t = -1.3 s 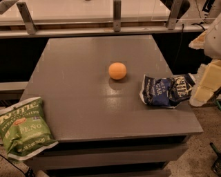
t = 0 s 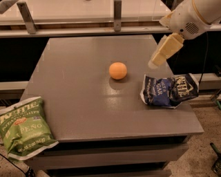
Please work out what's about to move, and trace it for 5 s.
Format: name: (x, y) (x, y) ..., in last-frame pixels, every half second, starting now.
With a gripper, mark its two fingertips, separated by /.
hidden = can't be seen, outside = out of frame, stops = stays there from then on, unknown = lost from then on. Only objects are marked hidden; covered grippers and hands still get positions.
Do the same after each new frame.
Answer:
orange: (118, 71) (118, 71) (118, 71) (118, 71) (118, 71) (117, 70) (117, 69) (116, 67) (110, 66) (104, 68) (91, 72)
robot gripper: (152, 66)/(160, 22) (136, 63)/(148, 28) (127, 67)/(138, 36) (121, 73)/(130, 41) (117, 79)/(123, 44) (115, 78)/(119, 50) (114, 77)/(115, 56) (112, 75)/(112, 59) (106, 74)/(105, 58) (101, 77)/(99, 60) (90, 81)/(85, 63)

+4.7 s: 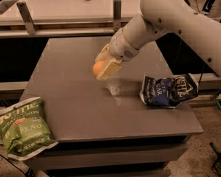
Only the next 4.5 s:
orange: (102, 69) (86, 73) (70, 77) (59, 80) (58, 83) (54, 91) (50, 98) (49, 99) (48, 99) (48, 100)
robot gripper: (99, 78)/(96, 61) (85, 83)/(79, 65) (71, 87)/(63, 68) (62, 91)/(51, 71) (60, 93)/(48, 75) (57, 100)/(44, 83) (54, 107)/(39, 92) (53, 107)/(38, 92) (52, 108)/(37, 93) (53, 109)/(37, 93)

